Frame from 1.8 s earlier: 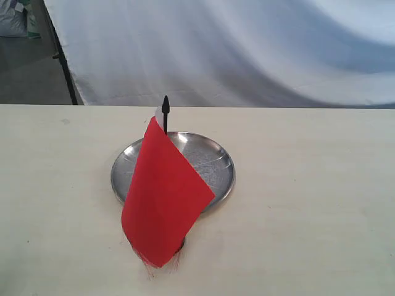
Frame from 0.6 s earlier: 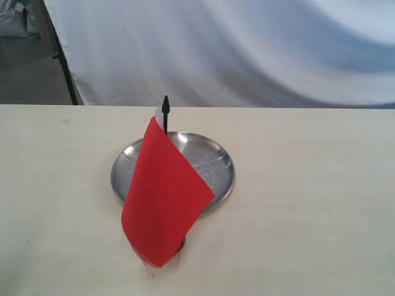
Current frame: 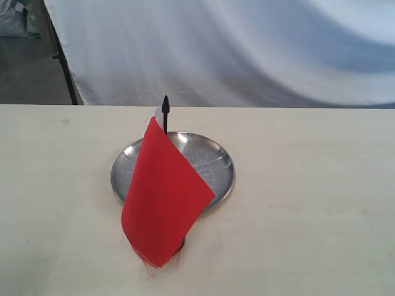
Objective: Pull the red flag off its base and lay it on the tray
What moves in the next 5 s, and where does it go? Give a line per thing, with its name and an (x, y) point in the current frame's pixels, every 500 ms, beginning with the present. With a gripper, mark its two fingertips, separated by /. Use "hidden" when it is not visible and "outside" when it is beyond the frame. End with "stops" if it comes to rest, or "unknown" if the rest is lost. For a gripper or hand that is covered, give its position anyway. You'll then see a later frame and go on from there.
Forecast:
red flag on black pole: (165, 191) (165, 191) (165, 191) (165, 191) (165, 191) (164, 192) (169, 190) (169, 178) (162, 134) (154, 71) (166, 125)
robot's left gripper: outside outside (42, 113)/(42, 113) (82, 164)/(82, 164) (123, 195)/(139, 220) (104, 158)/(129, 180) (132, 155)/(158, 175) (142, 173)/(155, 180) (154, 102)/(155, 103) (113, 81)/(115, 83) (121, 135)/(123, 136)

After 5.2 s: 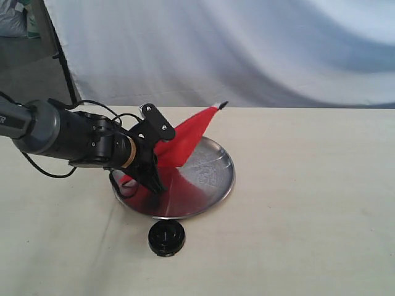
red flag on black pole: (171, 146) (171, 160) (171, 158) (175, 171) stops
robot's left gripper: (125, 144)/(126, 146) (119, 146)/(132, 161) (94, 124)/(117, 140) (46, 83)/(70, 88) (76, 58)/(76, 58) (32, 156)/(32, 156) (28, 164)/(28, 164) outside outside outside outside

